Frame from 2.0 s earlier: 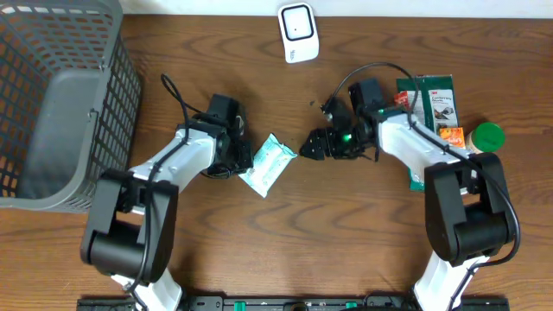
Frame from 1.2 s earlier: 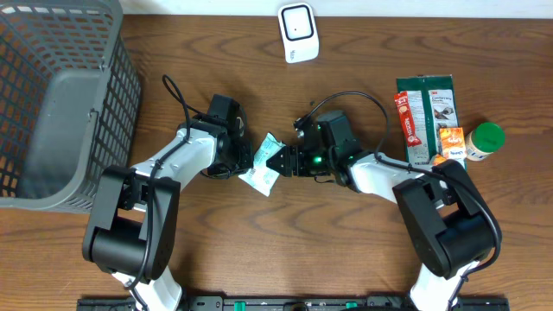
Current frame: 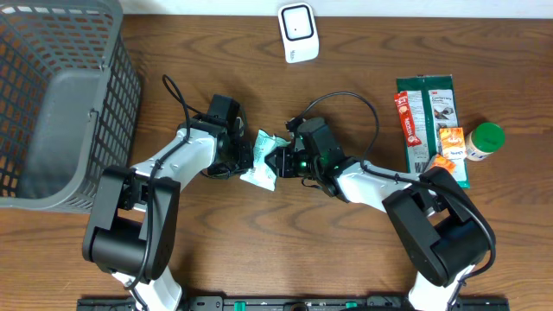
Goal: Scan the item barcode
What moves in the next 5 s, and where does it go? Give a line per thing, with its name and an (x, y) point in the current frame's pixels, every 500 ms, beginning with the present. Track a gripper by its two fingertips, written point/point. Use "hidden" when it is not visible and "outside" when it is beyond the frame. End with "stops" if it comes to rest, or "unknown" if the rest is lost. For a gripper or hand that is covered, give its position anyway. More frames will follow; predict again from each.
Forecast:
light teal wipes packet: (265, 160) (266, 158) (266, 157) (264, 157) (265, 162) (278, 162) (292, 142) (297, 115) (286, 99) (286, 55) (290, 18)
robot's left gripper: (244, 168)/(245, 168) (244, 168)/(245, 168) (245, 157)/(249, 156) (245, 156)/(246, 156) (231, 147)/(232, 147) (185, 119)/(191, 117) (149, 125)/(177, 114) (140, 129)/(176, 114) stops
robot's right gripper: (266, 160)/(277, 160) (264, 157)/(271, 157) (268, 159)/(276, 160) (269, 158)/(272, 158) (268, 161)/(268, 161) (284, 164)/(284, 164) (311, 146)/(311, 146) (310, 110)/(310, 110) (299, 96)/(299, 96) (286, 49)/(286, 49) (289, 14)/(289, 14)

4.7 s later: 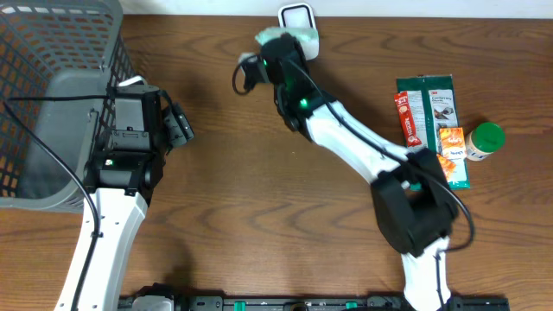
light teal wipes packet: (287, 37) (292, 5) (285, 9) (278, 9) hidden hidden (421, 130) (410, 132) (399, 131) stops
robot's right gripper: (286, 36)/(286, 36) (292, 7)/(292, 7) (286, 15)/(286, 15) (289, 20)/(289, 20) (344, 35)/(344, 35) (406, 92)/(406, 92) (401, 120)/(428, 115) (398, 120)/(437, 113) (388, 111)/(425, 105) stops

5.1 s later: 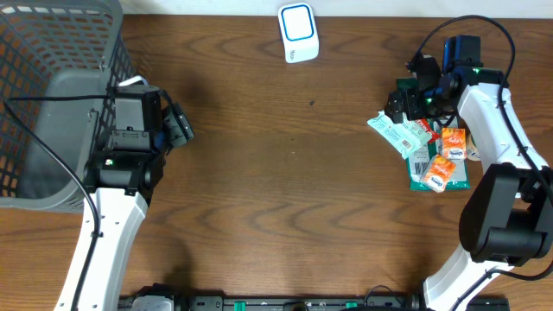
robot's right gripper: (386, 111)/(423, 106) (385, 110)/(422, 104) (402, 85)/(446, 75) (414, 78)/(467, 62) (413, 135)/(479, 102) (427, 222)/(500, 189) (407, 198)/(475, 175) (405, 173)/(464, 161) (399, 177)/(447, 172) (407, 176)/(454, 177) (408, 175)/(455, 178)

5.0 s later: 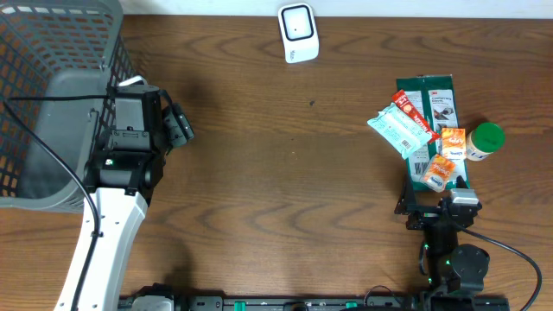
robot's left gripper: (140, 130)/(176, 114) (140, 130)/(176, 114) (123, 135)/(161, 118) (72, 185)/(115, 162) (79, 227)/(120, 206) (77, 204)/(116, 189) (95, 166)/(135, 165) (119, 164)/(154, 160) (135, 170)/(168, 163) (148, 172)/(186, 170) (154, 175)/(192, 177)

